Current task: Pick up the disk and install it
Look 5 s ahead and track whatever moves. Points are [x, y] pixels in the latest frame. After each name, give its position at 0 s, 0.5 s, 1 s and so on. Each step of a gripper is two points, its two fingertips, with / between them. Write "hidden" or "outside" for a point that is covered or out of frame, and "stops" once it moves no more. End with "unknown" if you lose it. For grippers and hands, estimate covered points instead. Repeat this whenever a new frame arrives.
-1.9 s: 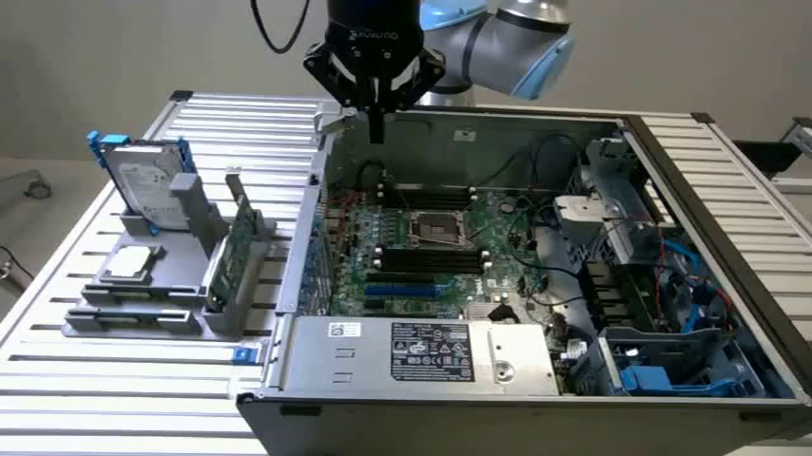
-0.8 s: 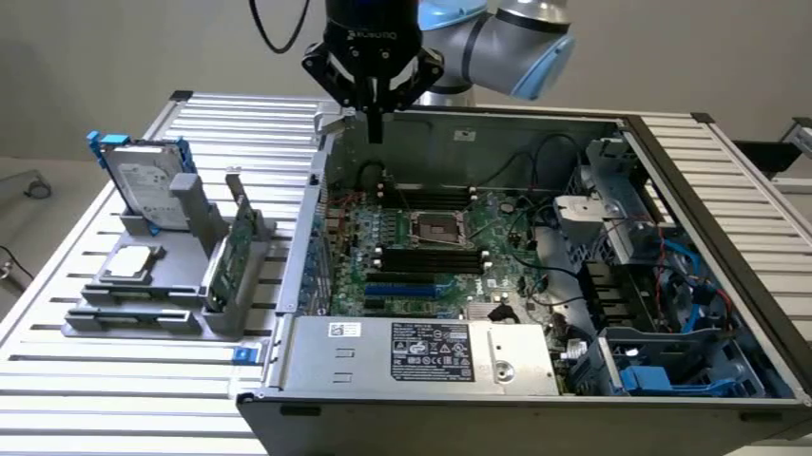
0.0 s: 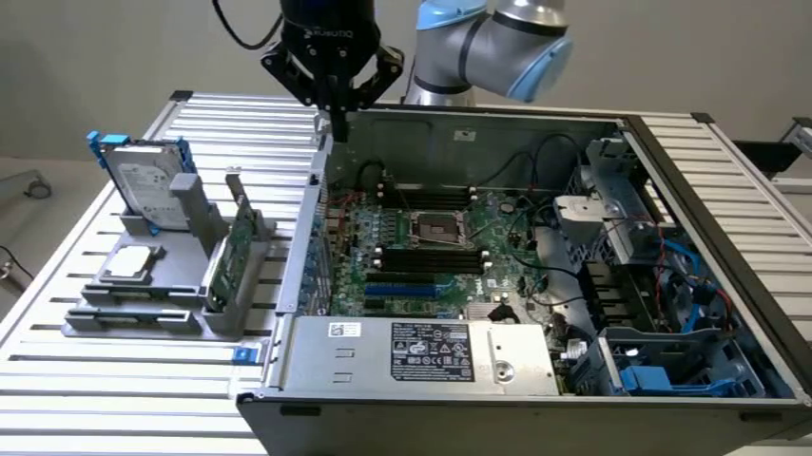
gripper: [341, 138]/[341, 138] [319, 137]/[319, 137] [298, 136]/[297, 136] [277, 135]/[277, 135] [259, 135]/[258, 135] [244, 133]/[244, 133] [228, 131]/[227, 131] [210, 127]/[210, 127] [194, 122]/[194, 122] [180, 118]/[180, 118] [168, 116]/[168, 116]

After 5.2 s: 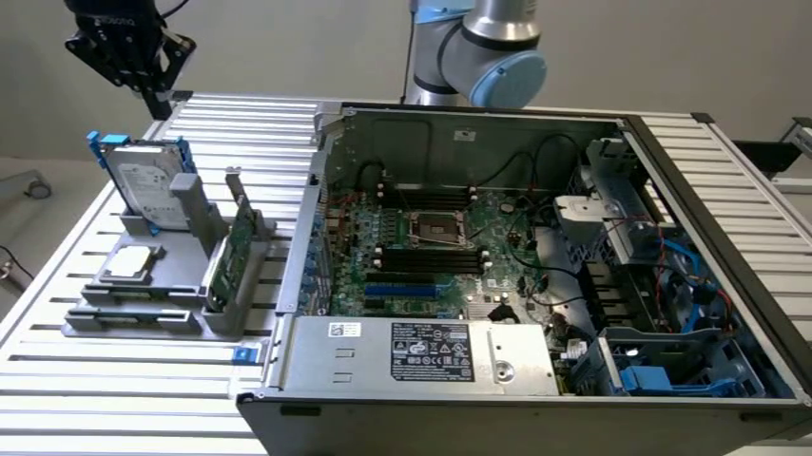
gripper: [164, 116]/[163, 116] [151, 116]/[150, 116] [138, 116]/[138, 116] [127, 116]/[126, 116] [117, 116]/[117, 116] stops

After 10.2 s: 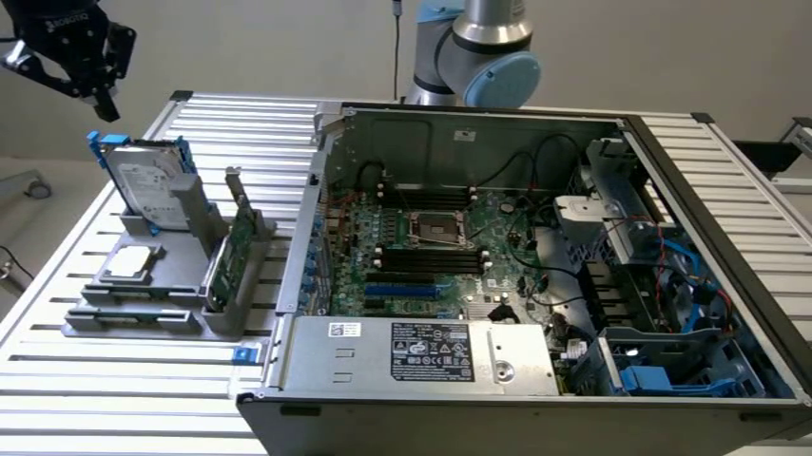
gripper: [110, 118]/[109, 119] [110, 119]/[109, 119] [110, 119]/[109, 119] [110, 119]/[109, 119] [110, 119]/[109, 120] [110, 120]/[110, 120] [110, 120]/[110, 120] [109, 120]/[109, 120] [109, 119]/[106, 123] [114, 118]/[105, 133] [118, 121]/[106, 141]

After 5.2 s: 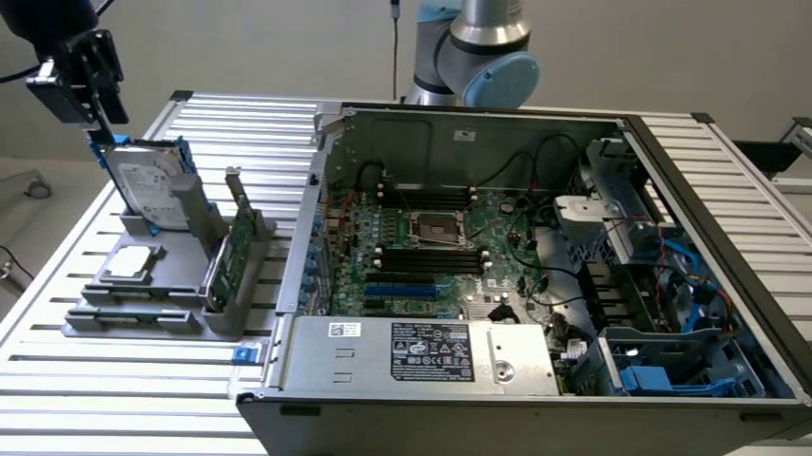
gripper: [119, 124]/[107, 144] [122, 129]/[109, 150] [124, 135]/[111, 156] [126, 141]/[112, 161] [129, 147]/[115, 167] [132, 152]/[118, 173] stops

